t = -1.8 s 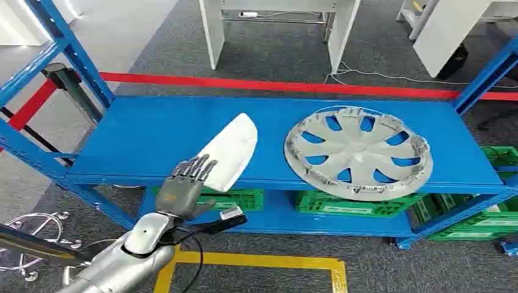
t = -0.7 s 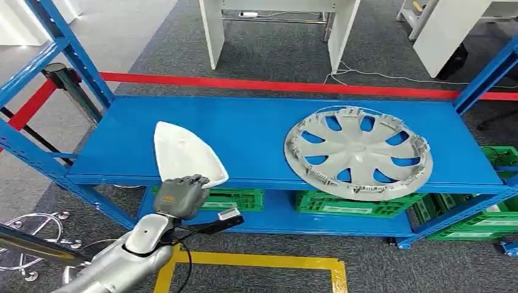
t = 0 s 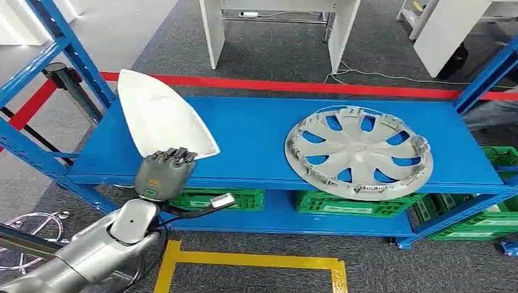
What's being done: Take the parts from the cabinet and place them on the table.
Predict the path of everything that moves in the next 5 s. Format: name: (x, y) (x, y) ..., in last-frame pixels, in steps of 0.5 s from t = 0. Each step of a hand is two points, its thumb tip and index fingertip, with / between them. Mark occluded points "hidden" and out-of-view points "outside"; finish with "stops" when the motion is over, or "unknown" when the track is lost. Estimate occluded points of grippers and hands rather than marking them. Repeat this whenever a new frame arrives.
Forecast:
white curved plastic cover: (163, 121) (180, 122) (161, 137) (143, 152) (116, 162) (83, 163) (84, 165) (98, 164) (109, 163) (114, 163) (117, 165)
left robot hand: (186, 160)/(197, 155) (196, 165)/(206, 160) (180, 181)/(191, 176) (164, 197)/(175, 193) (141, 210)/(151, 206) (115, 213)/(125, 208) (116, 219)/(125, 215) (129, 217)/(138, 213) (140, 215)/(150, 211) (143, 213)/(153, 208) (144, 215)/(154, 210)

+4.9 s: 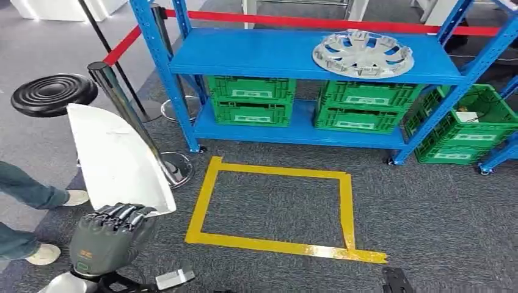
white curved plastic cover: (118, 164) (111, 167) (107, 171) (104, 172) (102, 170) (105, 171) (101, 171) (96, 171) (93, 169) (89, 168) (85, 165)
left robot hand: (146, 214)/(155, 210) (138, 215)/(147, 210) (133, 216)/(142, 212) (130, 217)/(139, 213) (128, 216)/(137, 212) (130, 217)/(139, 214) (128, 217)/(136, 214) (125, 216)/(133, 213) (122, 215)/(130, 212) (119, 214)/(127, 210) (117, 211)/(125, 207)
human hand: outside outside outside outside outside outside outside (65, 102)/(56, 105) (127, 85)/(120, 88) (190, 78)/(184, 80) (253, 74)/(247, 76)

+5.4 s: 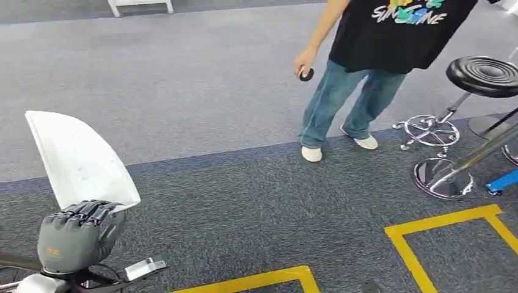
human hand: (304, 76)/(298, 78) (360, 82)/(354, 83) (380, 85)/(373, 87) (376, 83)/(369, 84) (376, 83)/(369, 85) (377, 83)/(370, 85) (395, 87)/(388, 88) (393, 85)/(386, 87) (409, 91)/(401, 91) outside outside

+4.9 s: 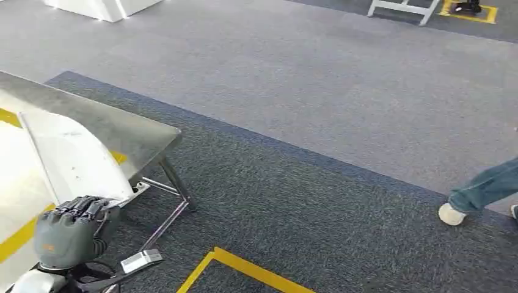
white curved plastic cover: (76, 162) (75, 163) (74, 163) (71, 164) (68, 163) (67, 163) (64, 163) (69, 155) (85, 139) (113, 130) (138, 127)
left robot hand: (108, 206)/(116, 200) (108, 206)/(116, 202) (107, 206)/(114, 200) (105, 208)/(113, 203) (103, 207)/(111, 201) (103, 207)/(110, 202) (101, 207)/(109, 202) (105, 200)/(112, 194) (117, 180)/(125, 175) (138, 165)/(146, 160) (156, 159)/(164, 154)

